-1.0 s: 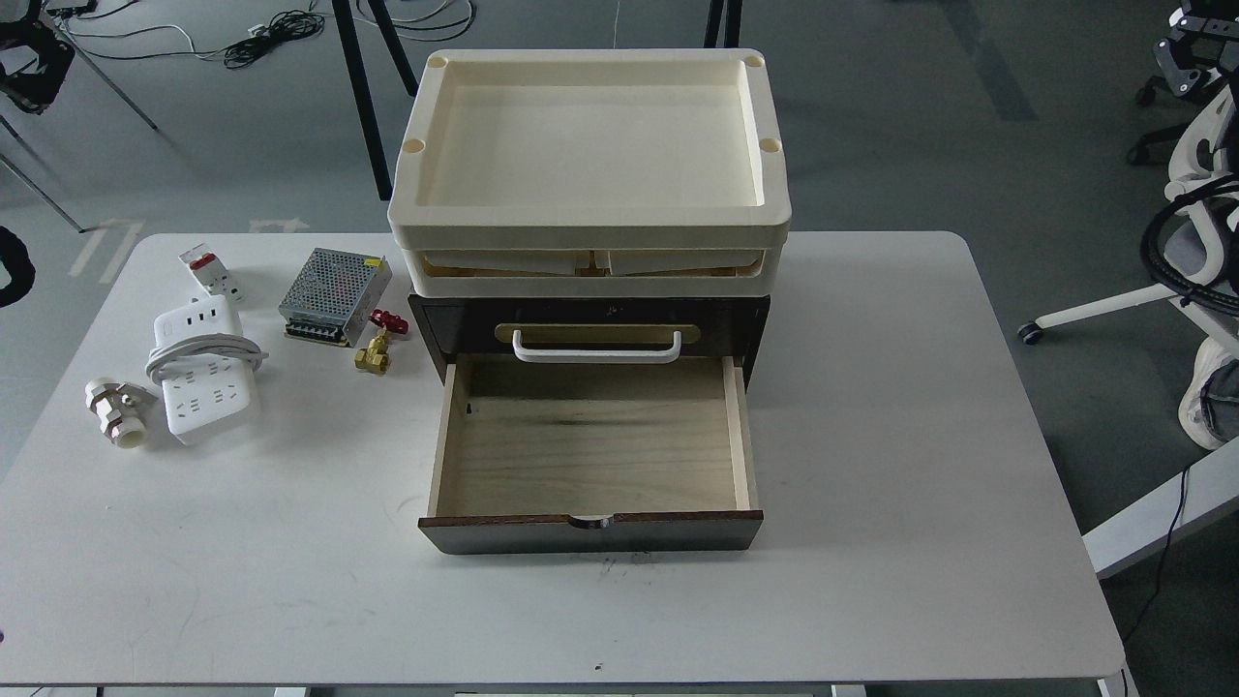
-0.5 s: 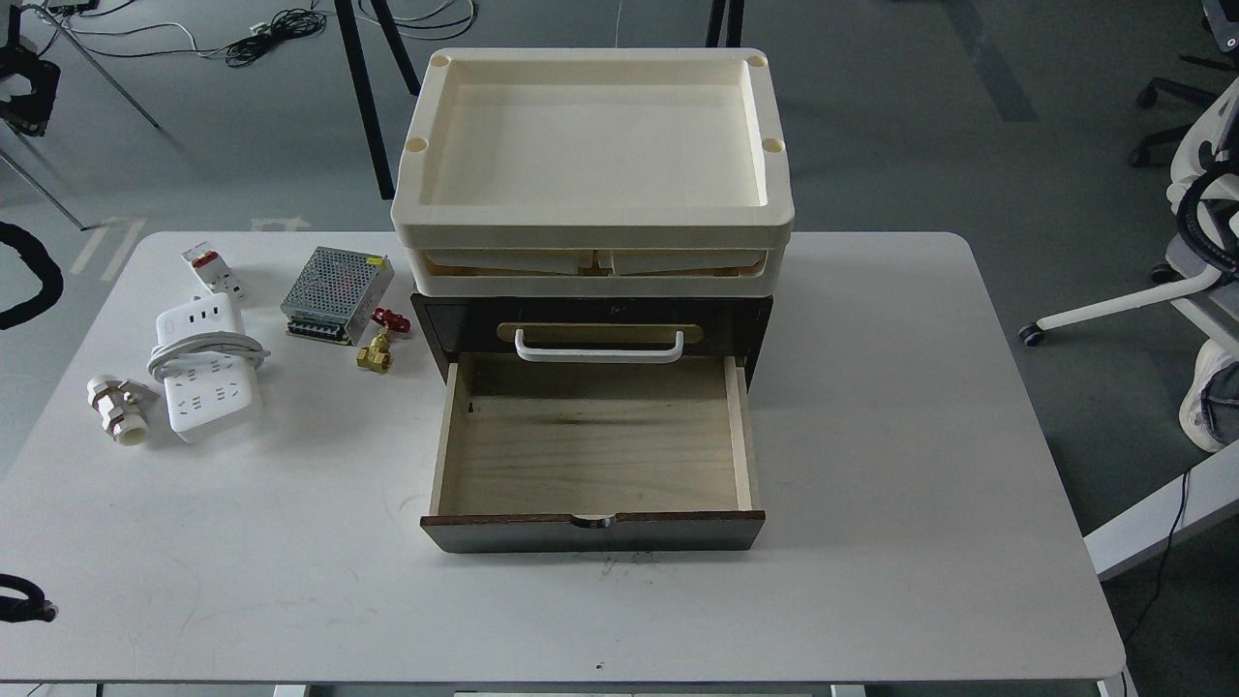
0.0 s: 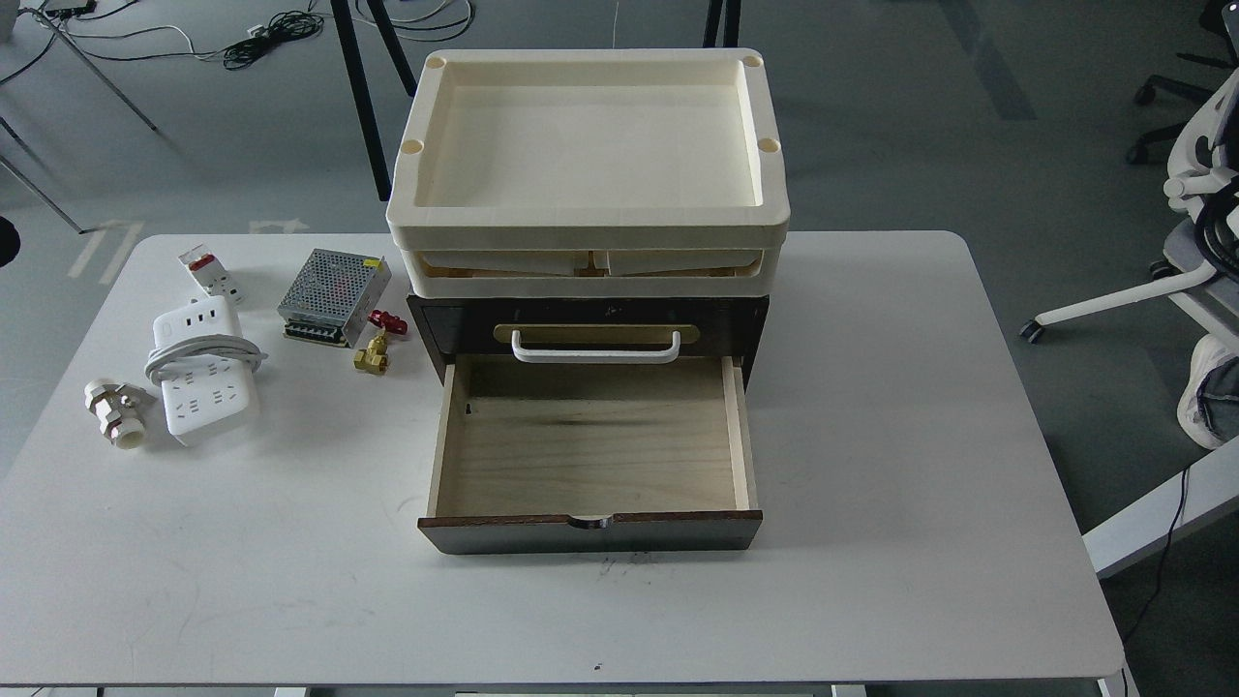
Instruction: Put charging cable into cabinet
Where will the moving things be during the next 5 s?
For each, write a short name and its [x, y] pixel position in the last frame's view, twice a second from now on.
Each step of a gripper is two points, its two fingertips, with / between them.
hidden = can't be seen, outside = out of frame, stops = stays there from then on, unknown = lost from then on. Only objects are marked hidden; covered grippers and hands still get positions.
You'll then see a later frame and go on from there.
robot's left gripper: outside outside [161, 279]/[86, 262] [156, 379]/[82, 341] [190, 358]/[127, 314] [211, 355]/[163, 318] [209, 351]/[166, 316] [200, 359]/[164, 328] [215, 358]/[183, 331] [199, 359]/[176, 338] [193, 352]/[190, 349]

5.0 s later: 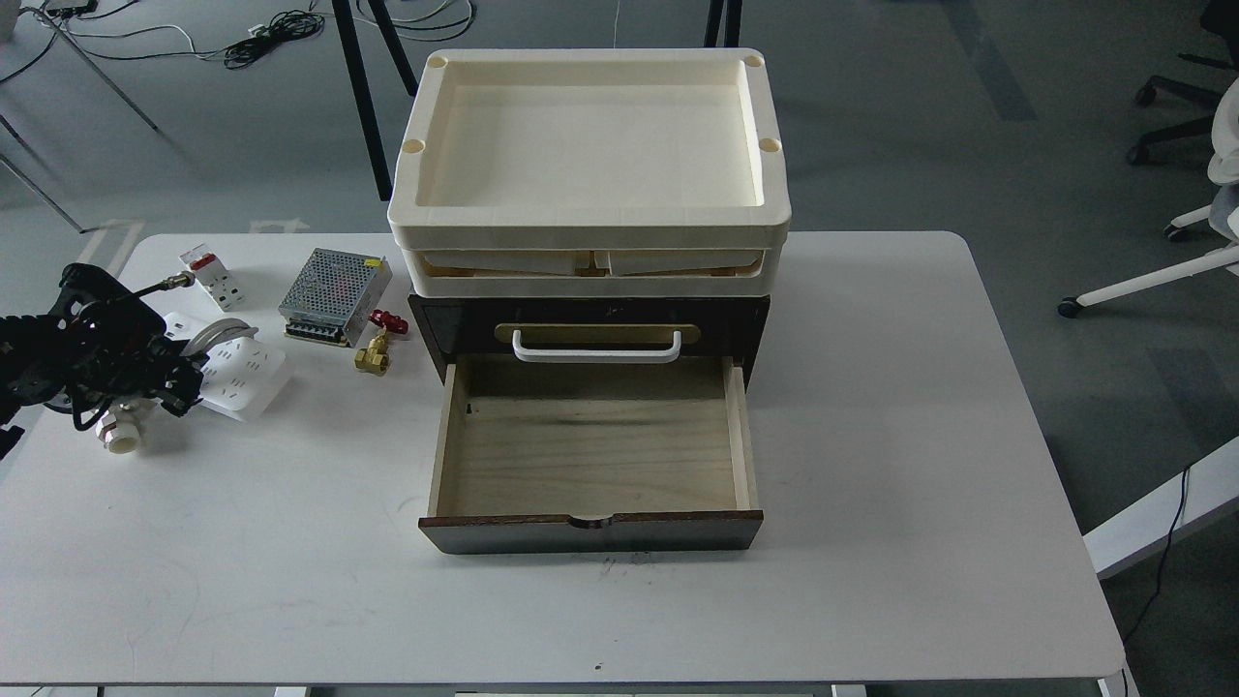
white power strip with coiled cable: [219, 362] [223, 358] [143, 309] hidden [147, 358] [344, 380] [470, 365] [556, 404] [528, 400] [520, 411] [573, 463]
robot's left gripper: [193, 352]/[190, 349] [195, 340]/[195, 340] [104, 289]/[104, 289] outside [81, 332]/[81, 332] [299, 365]/[299, 364] [437, 349]/[436, 349] [514, 381]/[513, 381] [484, 392]/[483, 392] [481, 397]/[469, 394] [499, 394]/[464, 384]

